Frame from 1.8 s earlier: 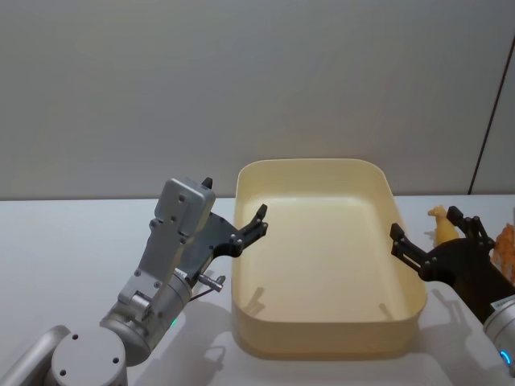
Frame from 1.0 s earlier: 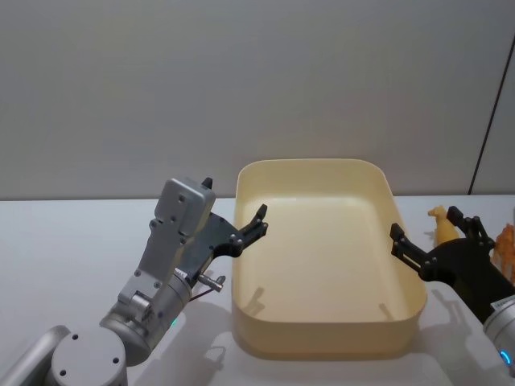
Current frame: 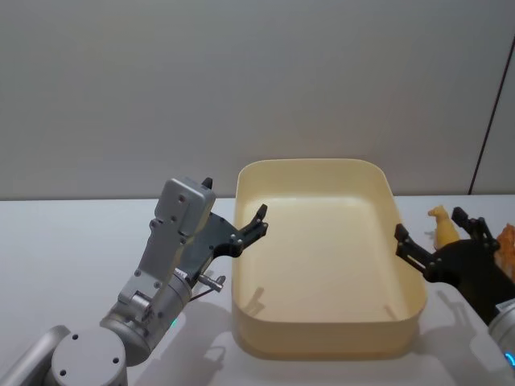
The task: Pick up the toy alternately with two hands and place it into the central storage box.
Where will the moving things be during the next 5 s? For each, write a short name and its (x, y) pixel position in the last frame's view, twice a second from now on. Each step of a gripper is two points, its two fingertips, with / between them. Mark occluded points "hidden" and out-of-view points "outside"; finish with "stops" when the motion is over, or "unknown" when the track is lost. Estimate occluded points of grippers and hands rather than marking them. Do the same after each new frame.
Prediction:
orange toy leopard: (507, 250) (507, 250) (507, 250) (507, 250) (505, 249) (497, 246) (494, 242) (501, 222) (481, 206) (412, 205) (370, 221)
robot's right gripper: (399, 228)/(452, 211) (455, 235)/(513, 222) (503, 247)/outside (494, 251)/outside (473, 257)/outside (468, 255)/(500, 249) (476, 253)/(491, 250) (499, 236)/(513, 232) (494, 213)/(510, 208) (420, 195)/(433, 189) (344, 187)/(367, 177)

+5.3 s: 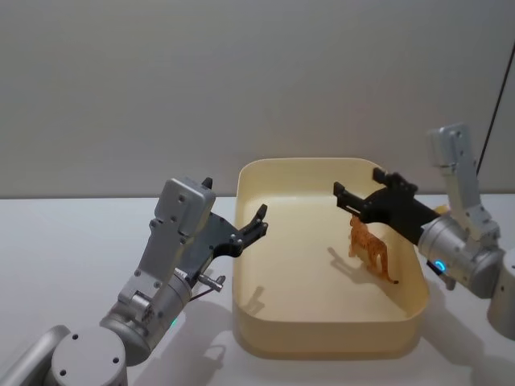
yellow toy goat: (447, 237) (447, 237) (447, 237) (447, 237) (446, 237) (441, 234) (440, 233) (439, 206) (437, 173) (386, 164) (310, 224)
robot's right gripper: (337, 186)/(372, 172) (396, 175)/(442, 161) (448, 200)/(497, 189) (454, 224)/(502, 214) (428, 233)/(474, 223) (417, 237)/(449, 228) (424, 237)/(440, 232) (438, 221)/(455, 215) (429, 178)/(447, 172) (376, 168)/(391, 161) (320, 169)/(345, 158)

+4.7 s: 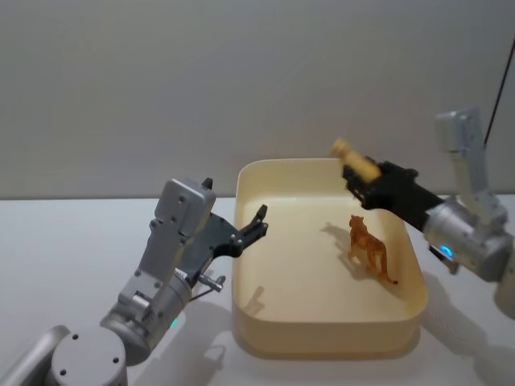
yellow toy goat: (357, 164) (279, 265) (282, 266) stops
robot's left gripper: (207, 186)/(259, 211) (207, 186)/(259, 211) (207, 186)/(259, 211) (188, 184)/(242, 205) (176, 171)/(230, 188) (188, 166)/(240, 184) (203, 178)/(251, 196) (180, 189)/(228, 201) (143, 208)/(192, 213) (123, 231)/(172, 234) (122, 242)/(168, 243)
robot's right gripper: (348, 167)/(363, 160) (320, 169)/(352, 154) (370, 156)/(413, 140) (401, 148)/(446, 134) (410, 146)/(456, 132) stops

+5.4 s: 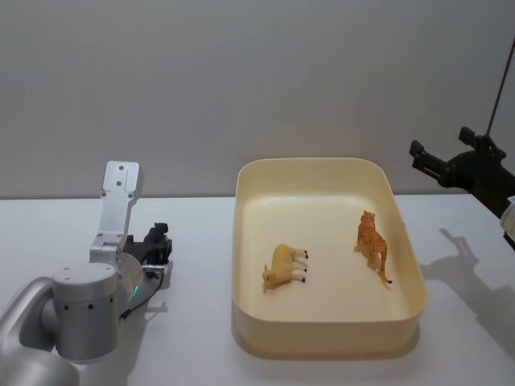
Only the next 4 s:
yellow toy goat: (285, 268) (285, 268) (285, 268) (285, 268) (285, 268) (285, 268) (285, 268) (278, 270) (262, 277)
black toy panther: (154, 244) (150, 234) (160, 198) (185, 155) (222, 126) (266, 125) (295, 163) (305, 209) (312, 216)
robot's left gripper: (130, 245)/(159, 245) (137, 241)/(152, 241) (146, 202)/(161, 203) (173, 153)/(188, 156) (211, 122)/(225, 130) (254, 115)/(266, 126) (290, 144)/(298, 158) (301, 180)/(310, 209) (298, 173)/(313, 222)

